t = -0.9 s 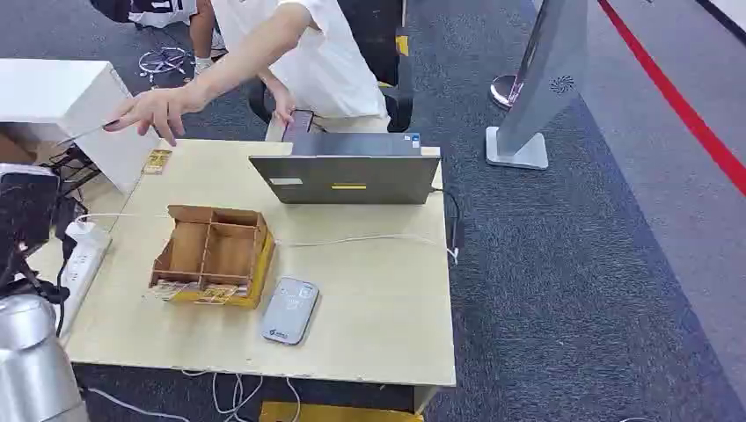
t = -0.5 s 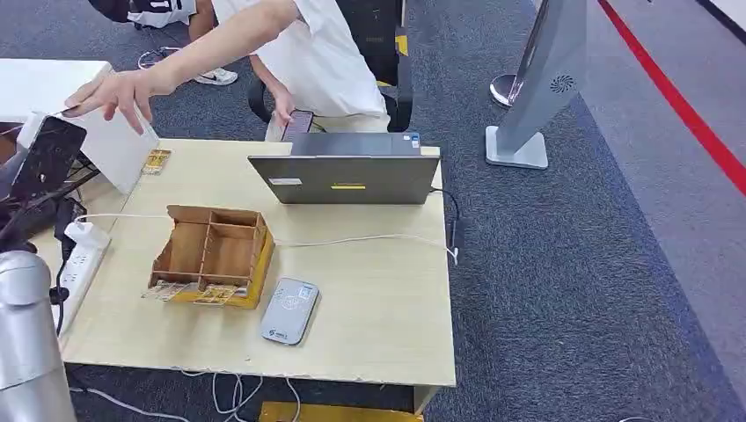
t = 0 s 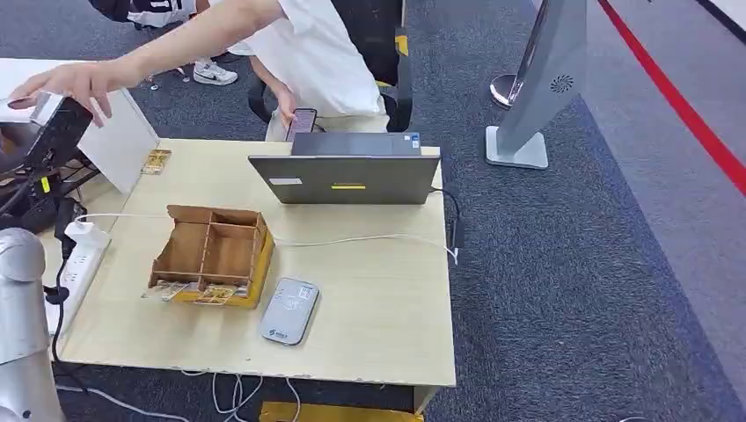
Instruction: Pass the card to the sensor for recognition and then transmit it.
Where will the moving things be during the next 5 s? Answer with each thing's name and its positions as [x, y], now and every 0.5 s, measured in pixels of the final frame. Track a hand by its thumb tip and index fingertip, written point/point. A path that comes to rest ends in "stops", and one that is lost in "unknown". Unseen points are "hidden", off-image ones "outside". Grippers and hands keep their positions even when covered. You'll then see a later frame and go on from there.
white card: [9, 104] [4, 101] hidden hidden hidden hidden hidden [142, 103] [132, 100] [233, 163] [247, 165]
robot hand: outside outside [77, 133]/[63, 115] [146, 185]/[136, 169] [260, 272]/[256, 258] [270, 296]/[267, 284] [227, 217]/[221, 200] [128, 119]/[118, 97] [124, 103]/[114, 82] [145, 139]/[126, 50] [162, 229]/[155, 151]
human hand on the right: [12, 106]/[8, 99] [79, 91]/[47, 71] [274, 108]/[266, 109] [352, 119]/[356, 129] [353, 128]/[360, 136] [361, 135]/[367, 142] [361, 135]/[367, 142] [245, 40]/[239, 61] [139, 94]/[125, 104] [231, 139]/[238, 155] [286, 133]/[293, 147]

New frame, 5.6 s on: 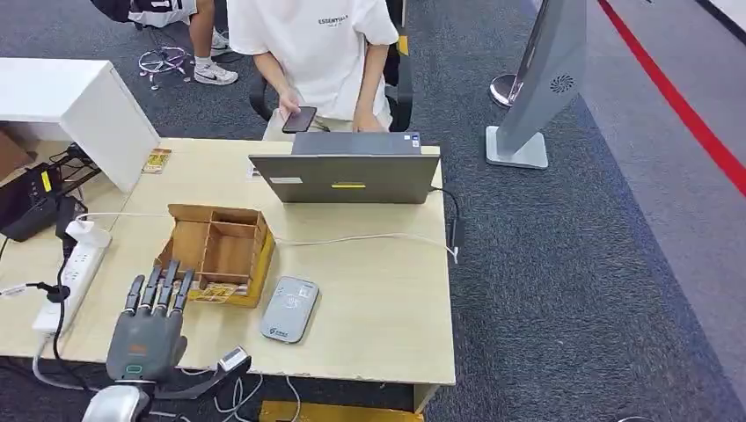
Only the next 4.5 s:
yellow patterned card: [216, 294] [216, 294] [216, 294] [216, 294] [216, 294] hidden [197, 279] [185, 230] hidden [145, 135]
black smartphone: [298, 120] [297, 120] [296, 120] [294, 121] [294, 121] [291, 122] [284, 123] [280, 121] [272, 121] [272, 121]
robot hand: [183, 338]/[190, 272] [192, 331]/[198, 267] [199, 324]/[204, 262] [200, 315]/[204, 254] [204, 304]/[207, 258] [202, 296]/[204, 280] [192, 278]/[194, 260] [165, 203]/[165, 183] [127, 107]/[124, 84] [138, 136]/[140, 106]
human hand on the left: [298, 111]/[286, 121] [295, 113]/[284, 121] [293, 114]/[283, 121] [294, 114]/[281, 121] [294, 114]/[281, 122] [289, 117]/[279, 122] [281, 116]/[271, 125] [274, 115]/[268, 124] [262, 116]/[261, 124] [262, 117]/[261, 124]
human hand on the right: [352, 126]/[360, 136] [359, 131]/[365, 140] [364, 135]/[369, 143] [362, 135]/[368, 143] [362, 135]/[368, 143] [362, 135]/[368, 143] [328, 120]/[335, 130] [231, 83]/[233, 111] [180, 90]/[187, 131] [147, 134]/[146, 143]

